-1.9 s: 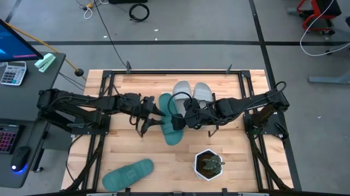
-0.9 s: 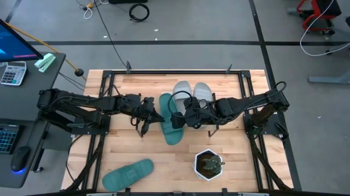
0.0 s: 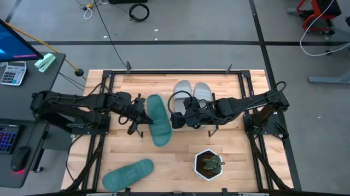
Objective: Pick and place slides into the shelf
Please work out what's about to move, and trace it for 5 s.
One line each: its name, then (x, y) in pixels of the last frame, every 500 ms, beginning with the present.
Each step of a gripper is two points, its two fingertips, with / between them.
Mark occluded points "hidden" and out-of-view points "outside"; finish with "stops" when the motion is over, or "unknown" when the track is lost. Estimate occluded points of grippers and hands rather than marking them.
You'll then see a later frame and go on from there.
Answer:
teal slide sandal: (159, 120) (161, 122) (164, 123) (165, 120) stops
robot's left gripper: (153, 123)/(153, 123) (155, 121)/(154, 122) (159, 125)/(159, 125) (160, 122)/(160, 122) (162, 123)/(162, 123) (163, 122)/(163, 123) (164, 119)/(163, 122) (167, 114)/(165, 121) (153, 113)/(150, 120) (133, 120)/(131, 126) (118, 139)/(118, 145)
robot's right gripper: (171, 119)/(179, 118) (170, 119)/(178, 118) (169, 119)/(177, 118) (169, 119)/(178, 118) (169, 119)/(177, 117) (168, 118)/(176, 117) (168, 118)/(176, 117) (168, 118)/(176, 117) (171, 120)/(178, 116) (193, 117)/(200, 111) (203, 122)/(209, 114)

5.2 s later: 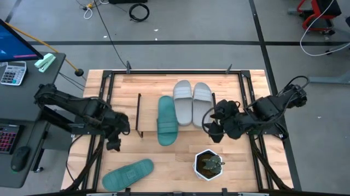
teal slide sandal: (127, 175) (127, 175) (127, 175) (127, 175) (127, 175) (127, 175) (127, 176) (127, 176) (127, 178) (127, 180) (127, 183)
robot's left gripper: (118, 146)/(119, 151) (112, 157)/(115, 162) (115, 164)/(119, 170) (112, 167)/(115, 173) (112, 166)/(113, 173) (112, 169)/(113, 177) (113, 170)/(115, 179) (115, 171)/(118, 179) (115, 172)/(118, 179) (116, 174)/(117, 177) (116, 184)/(116, 186)
robot's right gripper: (204, 125)/(211, 116) (208, 131)/(214, 122) (208, 133)/(213, 124) (206, 134)/(212, 126) (192, 149)/(198, 142) (184, 160)/(190, 153) (189, 147)/(194, 138) (196, 168)/(195, 156) (194, 177)/(194, 165) (190, 170)/(191, 160) (190, 168)/(192, 159)

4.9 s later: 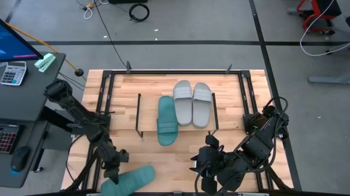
teal slide sandal: (127, 182) (116, 172) (90, 143) (108, 130) (98, 127) (104, 134) (129, 143) (134, 139) (145, 142) (154, 145) (154, 144)
robot's left gripper: (117, 182)/(116, 184) (121, 180)/(118, 182) (113, 145)/(108, 150) (128, 131)/(123, 136) (119, 137)/(112, 140) (119, 150)/(112, 150) (132, 156)/(126, 155) (137, 153)/(130, 152) (144, 154)/(138, 153) (153, 156)/(147, 155) (154, 154)/(148, 154)
robot's right gripper: (190, 169)/(192, 160) (194, 158)/(195, 150) (193, 153)/(195, 145) (183, 148)/(183, 136) (175, 137)/(177, 121) (176, 126)/(177, 108) (168, 108)/(163, 95) (160, 107)/(153, 95) (155, 110)/(147, 98) (160, 116)/(151, 107) (161, 117)/(157, 113)

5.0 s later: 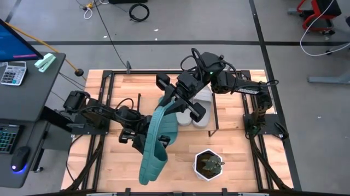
teal slide sandal: (154, 144) (155, 140) (165, 133) (179, 126) (167, 118) (141, 107) (138, 101) (141, 102) (144, 107) (145, 112) (147, 116)
robot's left gripper: (154, 154)/(148, 154) (162, 150)/(145, 149) (168, 131)/(154, 133) (155, 127)/(148, 129) (146, 120)/(145, 121) (129, 110)/(129, 111) (126, 106)/(126, 107) (129, 101)/(129, 101) (129, 96)/(129, 96) stops
robot's right gripper: (161, 117)/(157, 113) (164, 109)/(160, 106) (181, 99)/(178, 95) (193, 94)/(190, 91) (177, 91)/(174, 87) (148, 78)/(147, 76) (143, 73)/(143, 72) (147, 77)/(146, 76) (149, 82)/(148, 81) (147, 89)/(146, 88) (148, 94)/(148, 93)

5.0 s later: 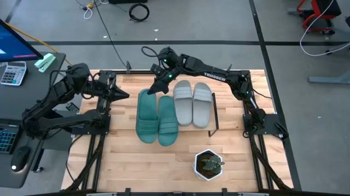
robot's left gripper: (129, 96)/(129, 97) (129, 96)/(129, 97) (129, 96)/(129, 96) (127, 103)/(127, 104) (131, 108)/(130, 110) (138, 114)/(137, 117) (141, 113)/(139, 117) (142, 116)/(141, 120) (148, 122)/(147, 125) (148, 121)/(147, 123) (147, 120)/(147, 122)

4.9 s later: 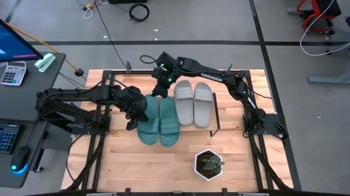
robot's left gripper: (147, 121)/(147, 122) (147, 120)/(147, 121) (148, 120)/(148, 120) (149, 118)/(149, 118) (149, 114)/(149, 114) (151, 111)/(151, 113) (148, 104)/(148, 105) (133, 124)/(133, 125) (142, 128)/(142, 128) (145, 126)/(145, 126) (146, 122)/(146, 122)
robot's right gripper: (151, 96)/(152, 92) (152, 93)/(154, 89) (154, 87)/(156, 82) (155, 83)/(157, 78) (153, 88)/(155, 82) (153, 86)/(155, 80) (155, 80)/(156, 75) (155, 81)/(157, 75) (155, 81)/(156, 75) (154, 92)/(154, 86) (152, 108)/(152, 101)

